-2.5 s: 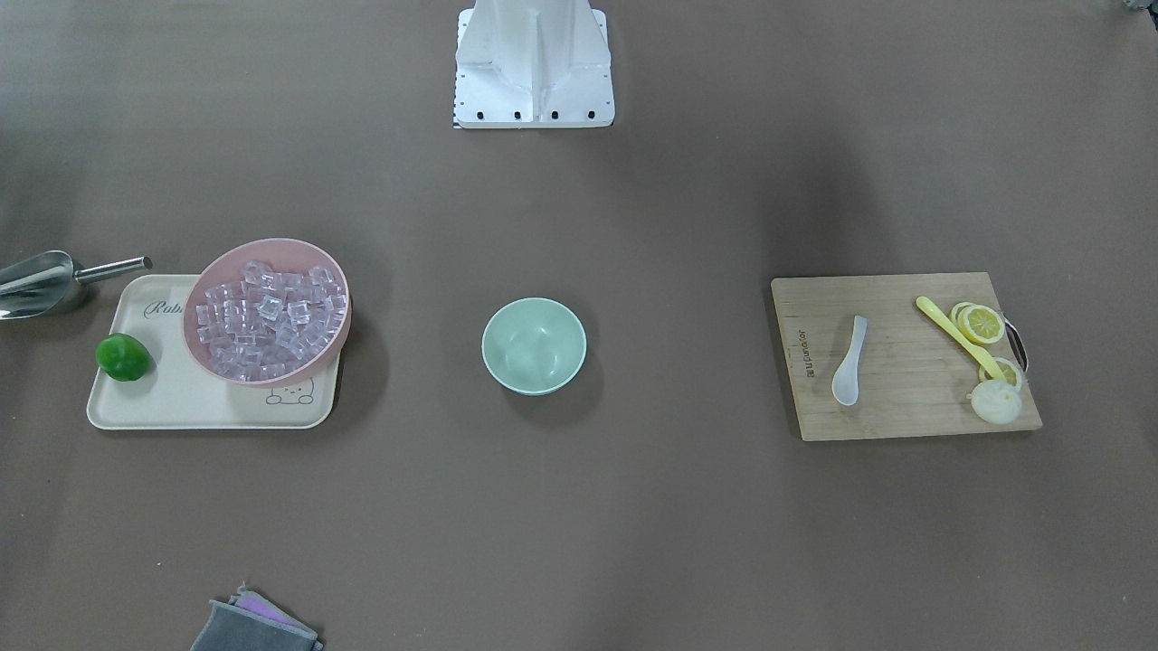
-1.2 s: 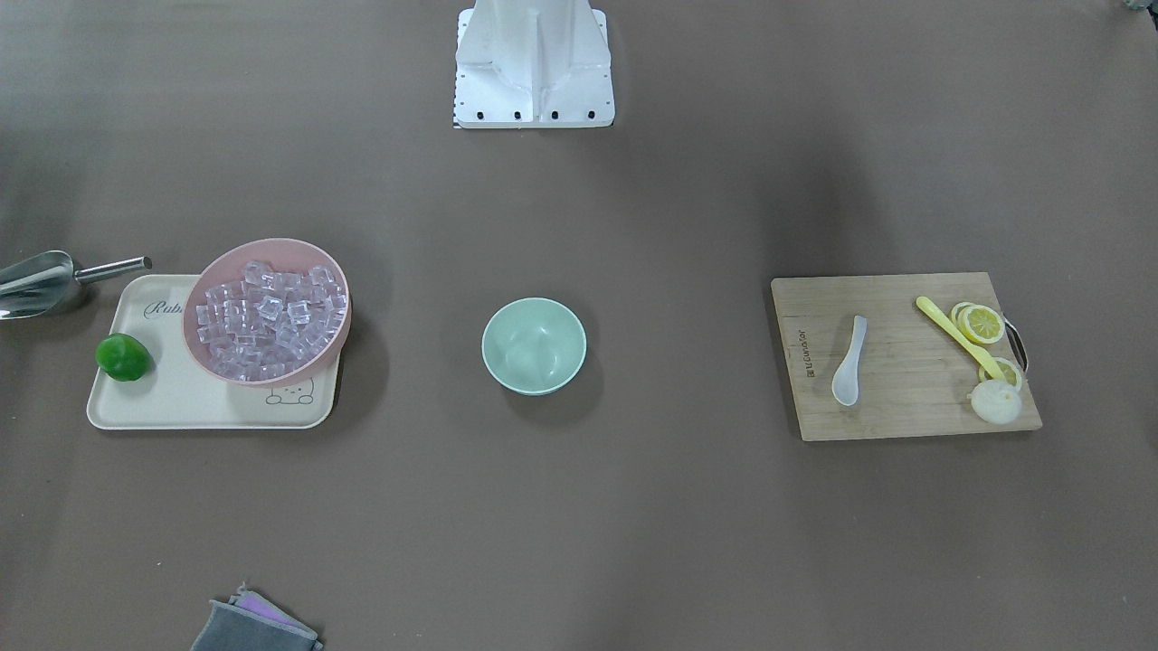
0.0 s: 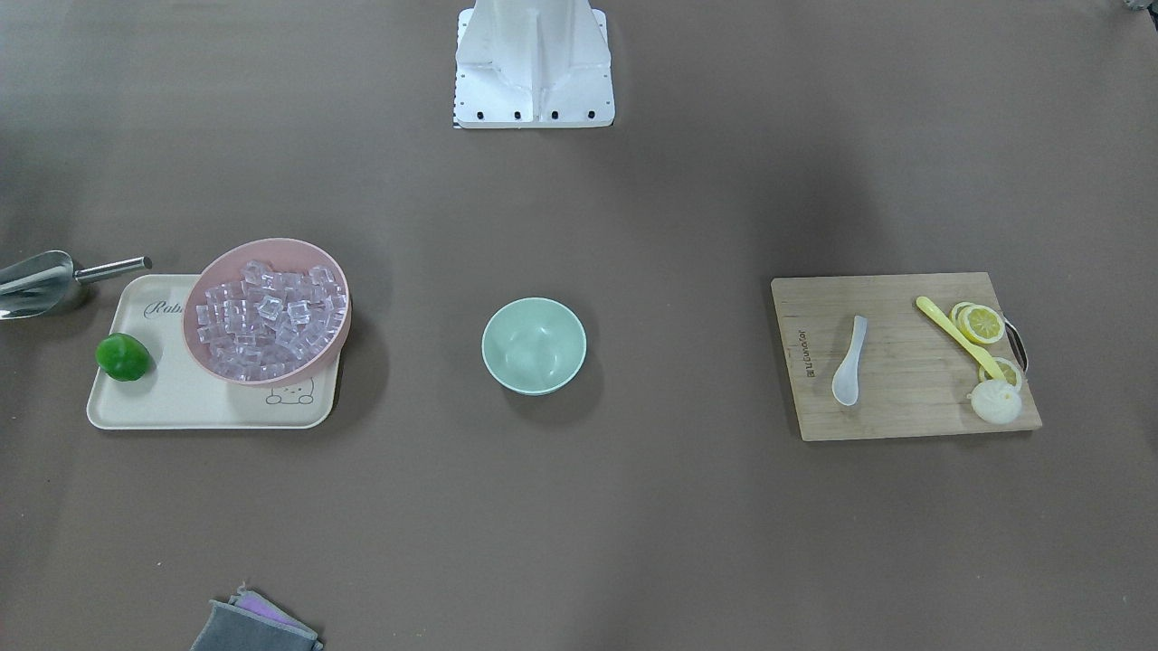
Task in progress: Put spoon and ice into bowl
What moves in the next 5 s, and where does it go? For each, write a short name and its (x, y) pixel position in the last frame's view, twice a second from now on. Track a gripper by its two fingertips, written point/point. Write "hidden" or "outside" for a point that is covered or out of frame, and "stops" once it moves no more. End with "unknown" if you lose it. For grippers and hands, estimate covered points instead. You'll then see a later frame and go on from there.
white spoon: (849, 365) (849, 365) (849, 365) (849, 365) (849, 365) (847, 366) (843, 367) (842, 374) (843, 384) (833, 394) (827, 396)
robot's left gripper: outside outside/(1097, 292) (1016, 344)/(950, 332) (941, 351)/(880, 338) (885, 346)/(828, 332) (871, 346)/(817, 333) (856, 354)/(821, 346) (849, 345)/(838, 342) (862, 349)/(851, 346) (823, 365)/(812, 363) (817, 366)/(805, 364)
robot's right gripper: outside outside outside (26, 329)/outside (33, 323)/outside (37, 319)/outside (46, 319)/outside (50, 318)/outside (68, 305)/outside (164, 268)/(100, 326) (234, 261)/(187, 322)

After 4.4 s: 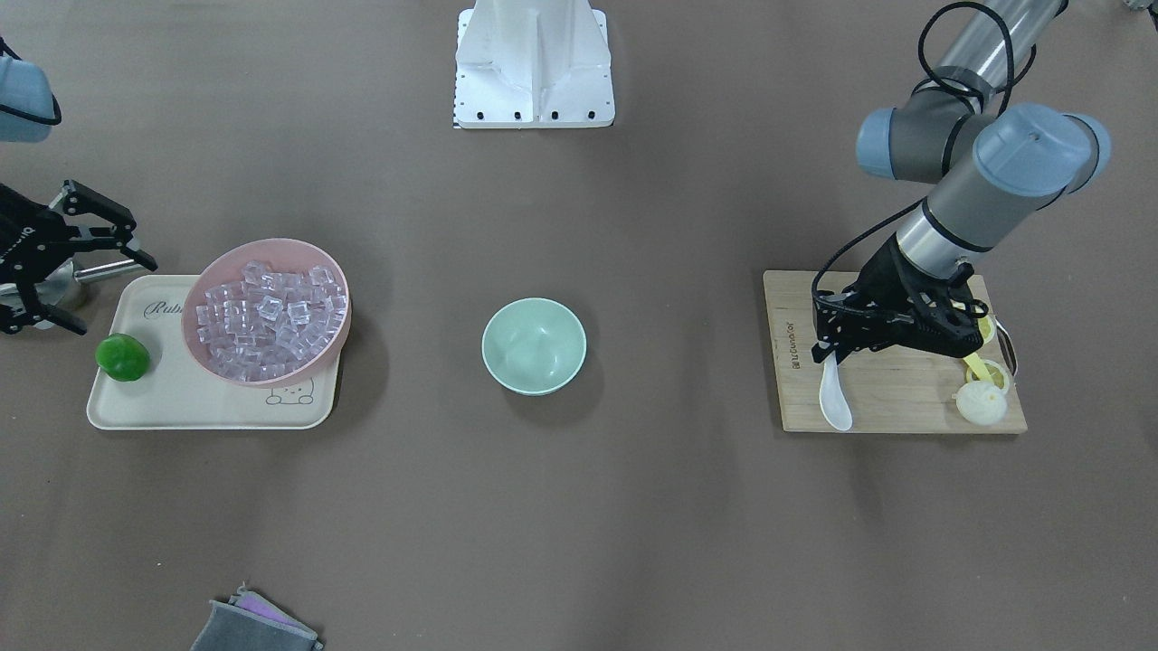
robot's right gripper: (154, 269)/(87, 327) (226, 260)/(177, 322) (270, 276)/(228, 332) (284, 282)/(247, 333) (284, 292)/(251, 336) (280, 304)/(261, 329) (275, 313)/(270, 319) (287, 307)/(272, 326) (297, 299)/(268, 337) (309, 299)/(280, 336) (307, 310)/(292, 329)

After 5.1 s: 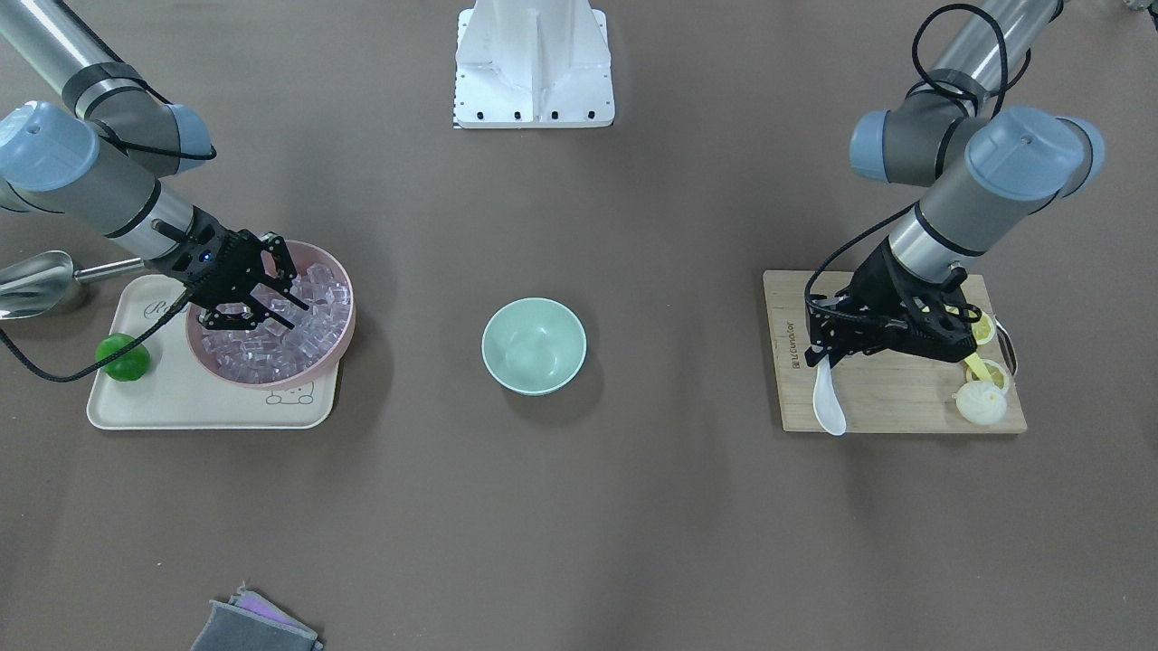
white spoon: (829, 398) (756, 376) (683, 354) (610, 332) (564, 336) (532, 339) (534, 335) (540, 336) (546, 337) stops
clear ice cube: (299, 316) (304, 309) (309, 301) (315, 293) (343, 292) (392, 293) (493, 300) (511, 326) (520, 354) (525, 371) (525, 371)
robot's left gripper: (819, 369)/(807, 366) (810, 371)/(799, 369) (715, 334)/(704, 333) (578, 295)/(566, 294) (544, 306)/(530, 305) (611, 325)/(545, 319) (785, 392)/(717, 379) (816, 403)/(747, 389) (829, 410)/(759, 397) (943, 434)/(867, 427) outside/(1130, 374)
robot's right gripper: (306, 312)/(294, 326) (296, 312)/(284, 327) (295, 296)/(281, 311) (329, 289)/(312, 305) (363, 287)/(346, 302) (424, 282)/(408, 296) (507, 299)/(491, 311) (532, 308)/(517, 318) (533, 292)/(470, 330) (336, 328)/(250, 357) (26, 341)/outside

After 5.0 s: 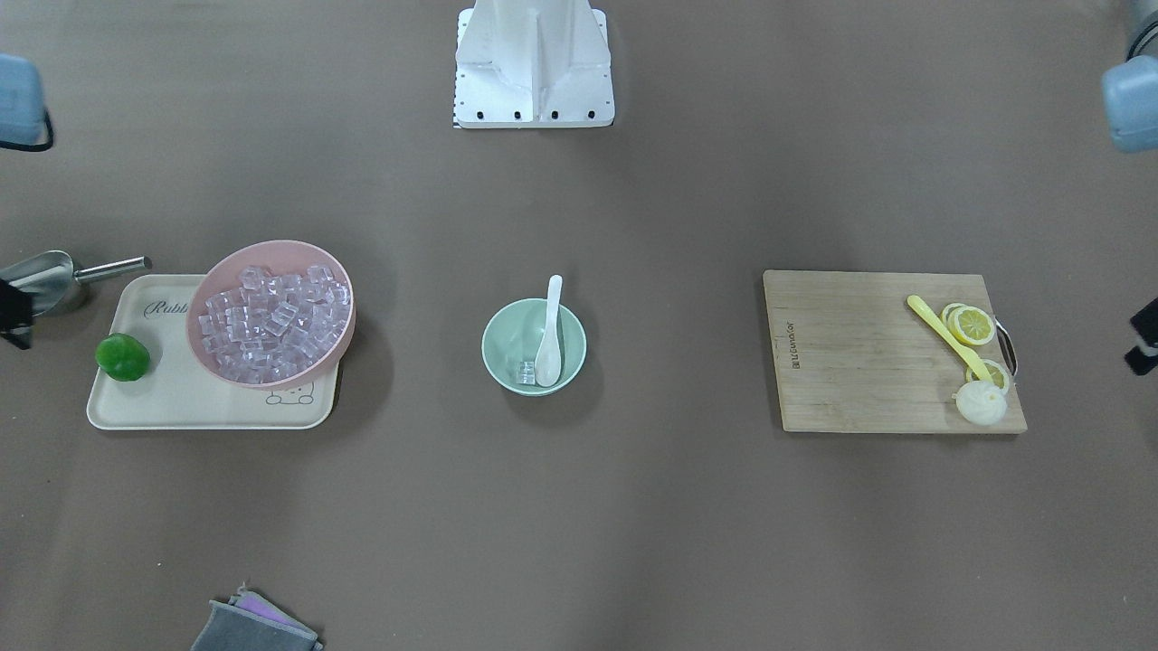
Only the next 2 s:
robot's left gripper: outside/(1127, 375) outside outside outside outside
robot's right gripper: (30, 342)/outside outside outside outside outside

